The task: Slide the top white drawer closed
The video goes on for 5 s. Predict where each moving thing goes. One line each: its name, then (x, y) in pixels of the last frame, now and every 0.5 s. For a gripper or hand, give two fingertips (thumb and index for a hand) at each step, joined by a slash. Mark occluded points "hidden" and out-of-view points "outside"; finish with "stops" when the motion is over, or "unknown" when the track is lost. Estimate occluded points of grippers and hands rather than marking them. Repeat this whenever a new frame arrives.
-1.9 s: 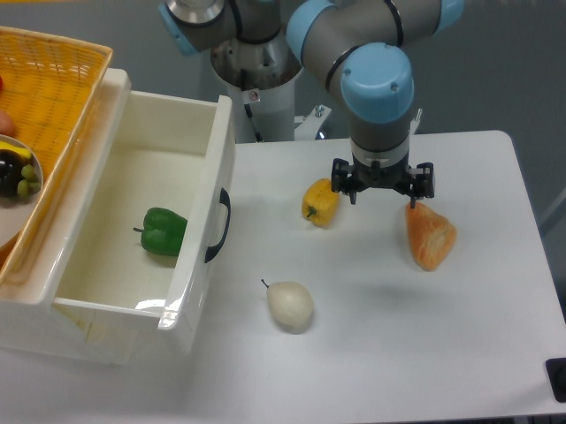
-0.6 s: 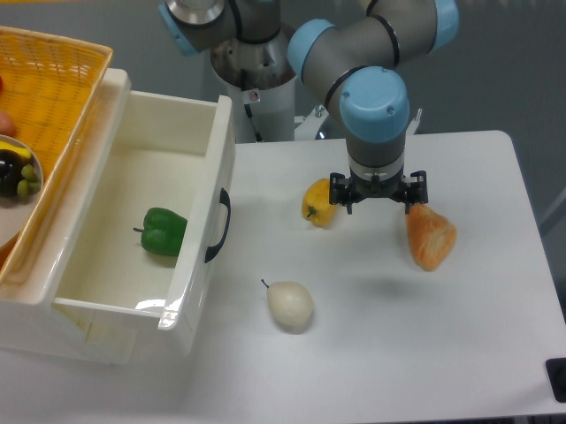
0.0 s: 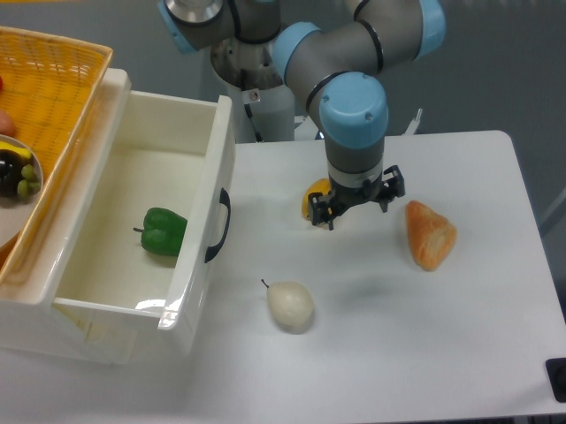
top white drawer: (146, 216) (146, 216) (146, 216) (146, 216) (139, 217) (130, 217) (123, 216) stops
green bell pepper: (164, 232) (164, 232) (164, 232) (164, 232) (157, 233) (148, 232) (140, 231) stops
human hand: outside outside outside outside outside outside outside (72, 375)/(48, 367) (81, 362)/(53, 354) (88, 358)/(57, 351) (93, 359)/(61, 351)
gripper: (380, 206)/(331, 222) (351, 223)/(303, 238) (317, 236)/(269, 247) (306, 238)/(257, 247) (300, 238)/(251, 247) (285, 240)/(236, 247) (284, 241)/(234, 247) (306, 242)/(257, 249) (298, 246)/(250, 252) (290, 247)/(242, 252) (285, 247)/(237, 252)

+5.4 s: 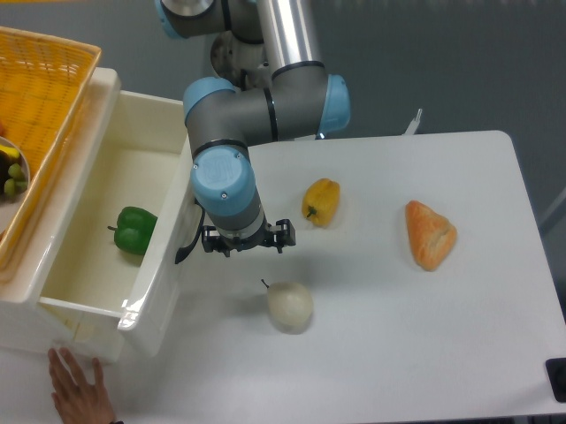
top white drawer: (119, 216) (112, 214) (101, 213) (88, 212) (77, 211) (68, 210) (64, 210) (62, 209) stops
green bell pepper: (136, 231) (129, 229) (116, 226) (99, 223) (86, 221) (75, 219) hidden hidden hidden hidden hidden
human hand: (96, 360)/(64, 351) (98, 360)/(64, 351) (98, 360)/(64, 351) (98, 360)/(64, 351) (96, 360)/(64, 351) (94, 362)/(64, 351) (94, 364)/(64, 351) (93, 365)/(64, 351) (90, 366)/(63, 350) (94, 350)/(69, 335) (112, 301)/(88, 289)
gripper: (278, 247)/(230, 251) (272, 245)/(224, 249) (261, 245)/(212, 248) (242, 245)/(193, 247) (230, 245)/(181, 246) (218, 244)/(169, 245) (213, 243)/(164, 244) (212, 242)/(163, 243) (207, 241)/(158, 242) (236, 242)/(186, 246) (343, 234)/(292, 238)

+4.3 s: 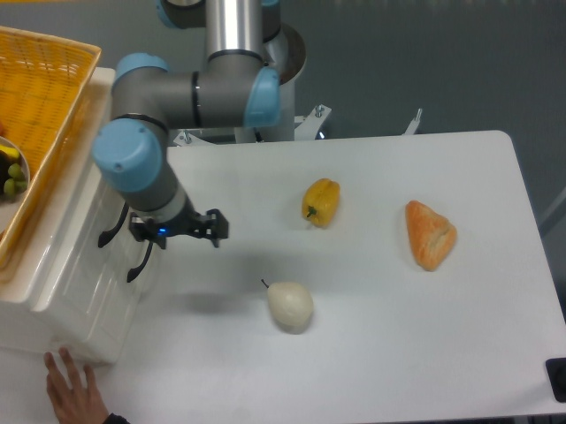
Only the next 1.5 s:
human hand: (88, 367)/(63, 350) (106, 317)/(82, 304) (124, 268)/(100, 258) (138, 230)/(115, 223)
gripper: (212, 241)/(163, 243) (304, 241)/(254, 246) (423, 210)/(371, 210) (488, 172)/(437, 162)

